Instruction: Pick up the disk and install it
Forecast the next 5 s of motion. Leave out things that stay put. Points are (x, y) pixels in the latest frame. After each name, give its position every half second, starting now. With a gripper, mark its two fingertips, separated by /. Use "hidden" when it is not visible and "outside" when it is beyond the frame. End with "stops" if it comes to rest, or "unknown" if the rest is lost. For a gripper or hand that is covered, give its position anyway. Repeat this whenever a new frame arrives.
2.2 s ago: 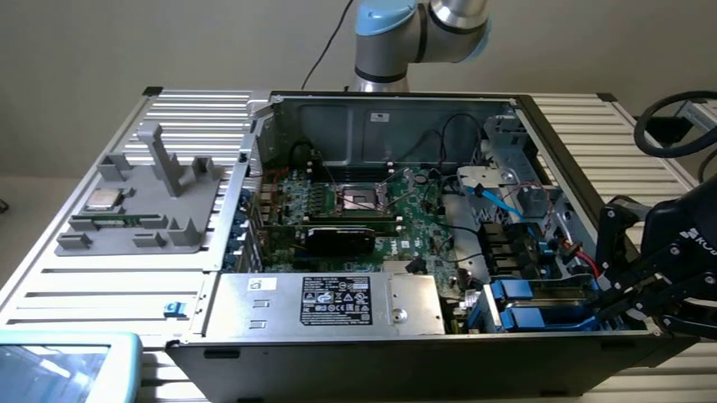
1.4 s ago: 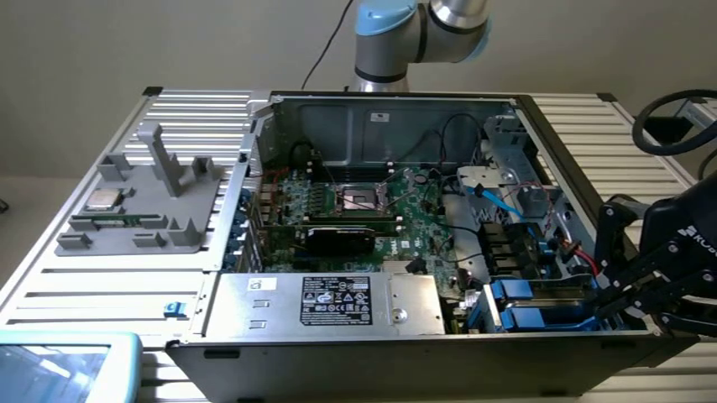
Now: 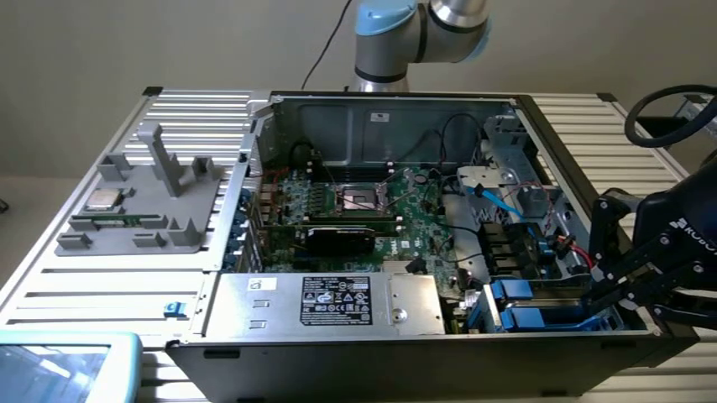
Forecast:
black power connector with red wires: (586, 290) (584, 289) (582, 288) (580, 288) (578, 288) (575, 287) (570, 283) (569, 284) (576, 292) stops
gripper: (595, 302)/(590, 296) (592, 298)/(587, 293) (591, 299)/(585, 294) (592, 305)/(586, 299) (589, 303)/(583, 298) (585, 300)/(580, 295) (580, 295)/(575, 290) (582, 300)/(576, 294) (588, 310)/(582, 305) stops

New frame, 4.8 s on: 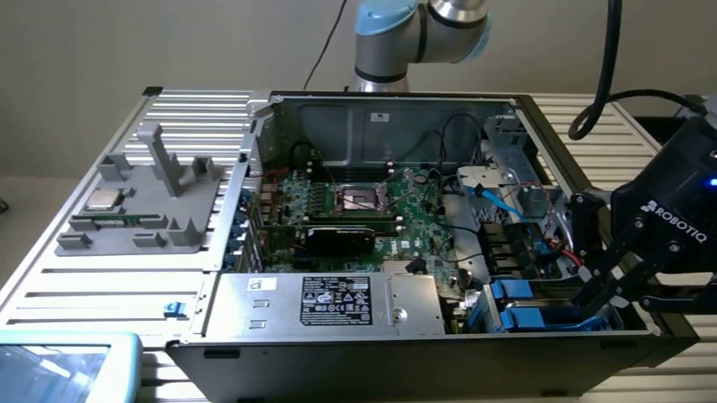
black power connector with red wires: (576, 290) (582, 291) (586, 292) (588, 295) (591, 299) (594, 302) (598, 306) (594, 303) (589, 299) (584, 294) (576, 292)
gripper: (589, 307)/(583, 302) (596, 308)/(590, 303) (603, 312)/(596, 307) (604, 312)/(597, 307) (606, 315)/(599, 310) (614, 326)/(607, 320) (613, 324)/(606, 319) (607, 313)/(600, 308) (603, 310)/(596, 305) (597, 311)/(590, 306) (590, 311)/(583, 305)

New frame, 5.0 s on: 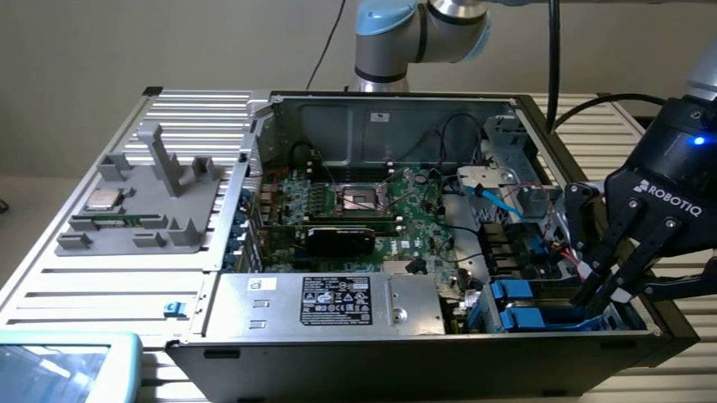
black power connector with red wires: (576, 292) (573, 291) (570, 288) (565, 284) (559, 282) (555, 280) (550, 278) (544, 276) (542, 275) stops
gripper: (590, 311)/(583, 305) (588, 310)/(582, 305) (582, 307)/(576, 302) (574, 304)/(569, 299) (571, 303)/(566, 297) (568, 300)/(562, 295) (562, 297)/(557, 291) (555, 294)/(550, 288) (554, 294)/(550, 288) (552, 292)/(547, 286) (547, 287)/(542, 282)

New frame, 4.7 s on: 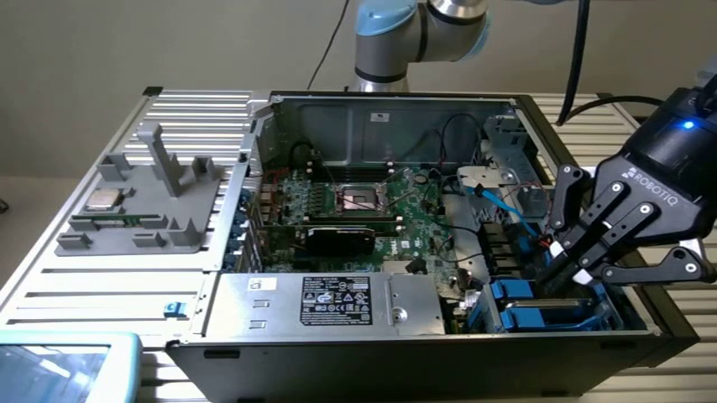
gripper: (551, 291)/(546, 285) (544, 285)/(540, 279) (543, 282)/(539, 277) (544, 282)/(540, 276) (552, 282)/(548, 276) (560, 282)/(556, 276) stops

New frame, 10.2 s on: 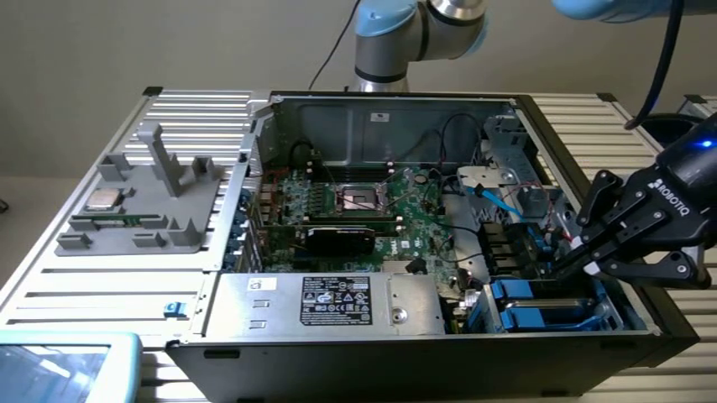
black power connector with red wires: (549, 269) (549, 269) (549, 269) (549, 270) (548, 271) (548, 272) (549, 274) (553, 275) (556, 277) (560, 279) (563, 281)
gripper: (565, 278)/(562, 273) (565, 279)/(562, 274) (564, 279)/(561, 274) (564, 280)/(561, 275) (563, 281)/(561, 276) (562, 283)/(560, 278) (562, 283)/(559, 278) (562, 284)/(559, 278) (567, 290)/(557, 269) (580, 290)/(560, 254) (585, 293)/(559, 247)

